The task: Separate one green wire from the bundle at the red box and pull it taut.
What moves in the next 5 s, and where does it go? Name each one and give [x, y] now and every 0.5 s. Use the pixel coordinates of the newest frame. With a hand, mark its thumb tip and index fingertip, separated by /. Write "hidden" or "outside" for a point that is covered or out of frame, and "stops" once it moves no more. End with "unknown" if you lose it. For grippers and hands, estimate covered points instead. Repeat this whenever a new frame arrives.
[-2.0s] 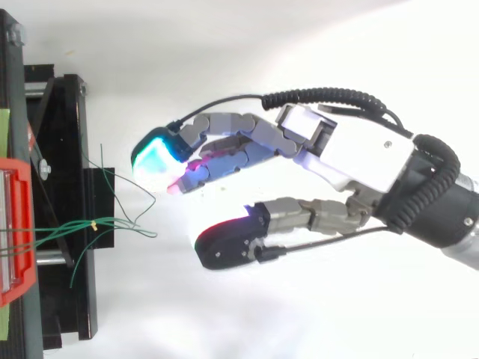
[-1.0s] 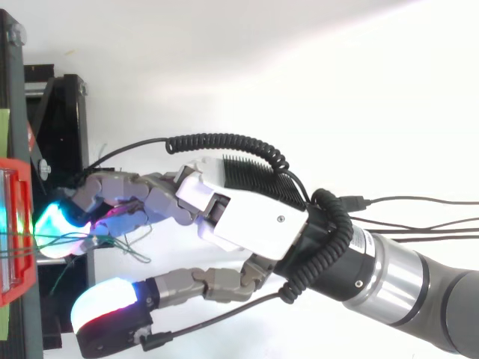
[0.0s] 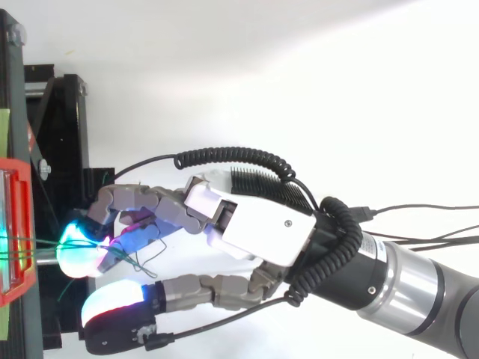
green wire bundle: [96, 244] [103, 241] [110, 238] [120, 237] [131, 239] [135, 236] [140, 231] [139, 214] [137, 215] [139, 219] [141, 240]
robot hand: [83, 314]/[75, 276] [89, 309]/[85, 272] [94, 302]/[98, 271] [103, 294]/[112, 276] [117, 288]/[125, 278] [126, 281]/[134, 274] [124, 275]/[136, 272] [134, 228]/[146, 241] [144, 196]/[155, 219] [143, 221]/[156, 228] [133, 268]/[130, 248]

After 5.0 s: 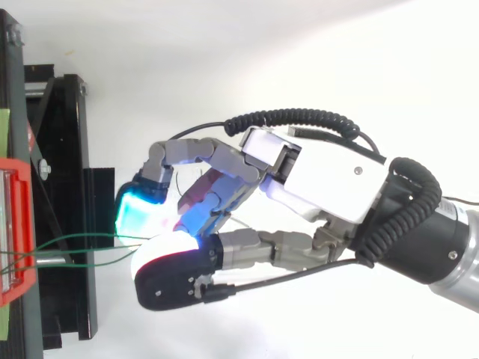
green wire bundle: [141, 240] [146, 248] [153, 254] [160, 260] [167, 266] [168, 269] [172, 272] [173, 267] [173, 262] [177, 263] [182, 262]
robot hand: [133, 268]/[130, 248] [129, 277]/[122, 258] [147, 280]/[143, 270] [164, 282]/[164, 283] [179, 284]/[182, 293] [183, 283]/[190, 299] [186, 281]/[195, 298] [187, 279]/[195, 293] [190, 287]/[195, 290] [200, 296]/[202, 290] [204, 269]/[210, 284]

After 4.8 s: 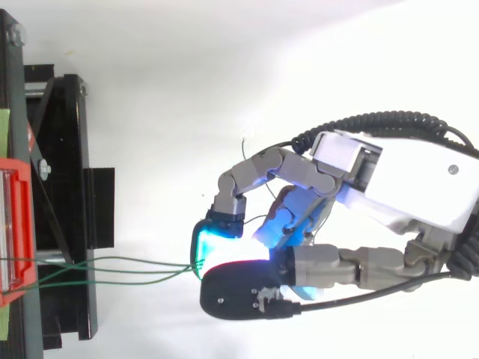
green wire bundle: [181, 263] [182, 262] [183, 262] [184, 260] [184, 261] [189, 267] [187, 264] [183, 260] [183, 259] [188, 257] [195, 253]
robot hand: [204, 269]/[210, 285] [205, 268]/[211, 284] [206, 268]/[213, 282] [208, 280]/[214, 281] [207, 274]/[215, 282] [208, 279]/[216, 282] [209, 285]/[216, 283] [209, 284]/[216, 284] [210, 273]/[219, 283] [217, 273]/[224, 278] [225, 279]/[229, 271]

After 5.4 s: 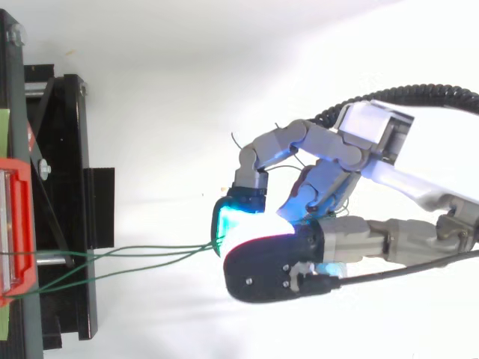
green wire bundle: [196, 247] [199, 236] [203, 227] [206, 229] [212, 234] [216, 236] [220, 238] [219, 231] [218, 224] [216, 219] [211, 222]
robot hand: [222, 250]/[230, 266] [225, 239]/[233, 254] [227, 229]/[236, 244] [229, 226]/[235, 240] [234, 244]/[236, 238] [245, 251]/[242, 238] [256, 258]/[249, 239] [255, 247]/[252, 237] [253, 236]/[256, 235] [253, 229]/[257, 234] [254, 231]/[255, 234]

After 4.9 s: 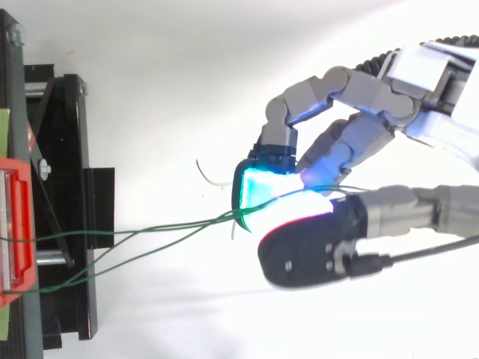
green wire bundle: [210, 221] [218, 224] [209, 233] [215, 235] [225, 243] [225, 246] [219, 243] [213, 241] [201, 245] [198, 248] [197, 248]
robot hand: [254, 237]/[254, 234] [254, 207]/[259, 231] [260, 245]/[257, 230] [260, 237]/[260, 230] [266, 246]/[260, 224] [267, 251]/[256, 222] [261, 251]/[250, 224] [255, 251]/[245, 227] [250, 257]/[236, 228] [244, 242]/[235, 233] [245, 247]/[237, 235]

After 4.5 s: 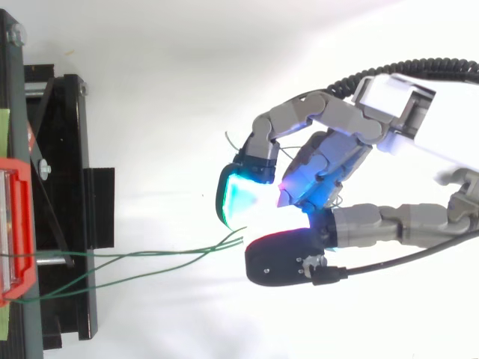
green wire bundle: [198, 248] [197, 248] [196, 248] [195, 248] [194, 254] [194, 257] [194, 255] [196, 246] [198, 237] [196, 218] [191, 193]
robot hand: [244, 242]/[235, 233] [245, 247]/[237, 235] [246, 253]/[240, 237] [246, 253]/[239, 239] [247, 260]/[236, 243] [250, 272]/[234, 248] [247, 264]/[233, 247] [251, 264]/[229, 245] [254, 265]/[225, 243] [250, 237]/[222, 230] [241, 191]/[219, 209]

